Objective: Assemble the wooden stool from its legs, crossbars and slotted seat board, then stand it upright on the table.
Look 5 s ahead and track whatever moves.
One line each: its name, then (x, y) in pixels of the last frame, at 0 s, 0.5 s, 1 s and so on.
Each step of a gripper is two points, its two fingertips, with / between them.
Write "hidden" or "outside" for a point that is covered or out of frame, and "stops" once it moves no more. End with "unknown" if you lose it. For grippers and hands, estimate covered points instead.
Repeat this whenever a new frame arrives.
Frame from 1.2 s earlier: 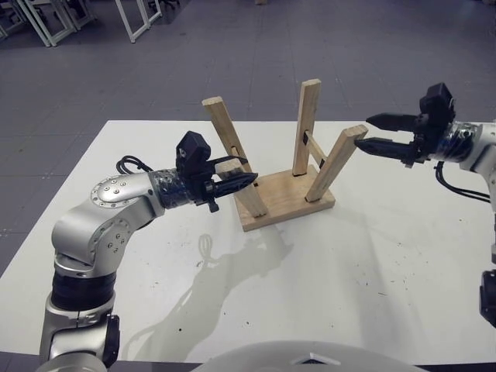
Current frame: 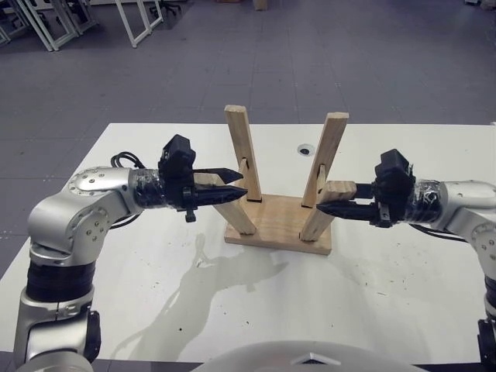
wooden stool: (281, 192) (278, 245) (291, 236) (291, 236) (291, 236) (293, 234) (294, 231) (288, 220) (284, 181) (283, 172) (280, 193)
left gripper: (243, 176)/(248, 191) (235, 179)/(241, 179) (231, 168)/(238, 152) (190, 100)/(184, 74) (170, 231)/(172, 256) (196, 256)/(200, 287) (233, 254)/(237, 280) (238, 238)/(241, 258) (226, 179)/(231, 168) (233, 166)/(241, 148) (247, 193)/(255, 199)
right gripper: (319, 191)/(315, 206) (331, 189)/(336, 194) (323, 191)/(324, 176) (351, 191)/(350, 181) (385, 240)/(383, 262) (374, 252)/(371, 279) (352, 254)/(347, 280) (337, 239)/(333, 260) (348, 178)/(348, 167) (341, 161)/(342, 142) (322, 189)/(320, 195)

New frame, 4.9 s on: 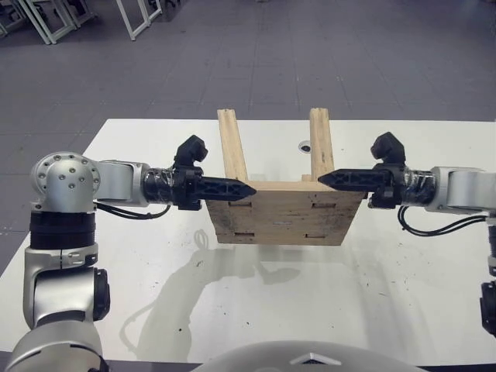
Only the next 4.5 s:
wooden stool: (281, 191) (274, 199) (273, 204) (275, 208) (276, 207) (278, 204) (281, 195) (283, 190) stops
left gripper: (248, 191)/(257, 191) (243, 202)/(251, 220) (238, 214)/(243, 241) (235, 221)/(239, 255) (236, 220)/(240, 245) (233, 210)/(237, 222) (236, 188)/(244, 181) (230, 176)/(238, 149) (218, 160)/(223, 144) (216, 133)/(223, 151)
right gripper: (319, 182)/(318, 179) (327, 211)/(323, 239) (321, 225)/(315, 254) (316, 227)/(310, 249) (318, 224)/(313, 245) (323, 212)/(321, 221) (338, 188)/(335, 165) (351, 182)/(352, 138) (363, 180)/(363, 159) (370, 162)/(360, 179)

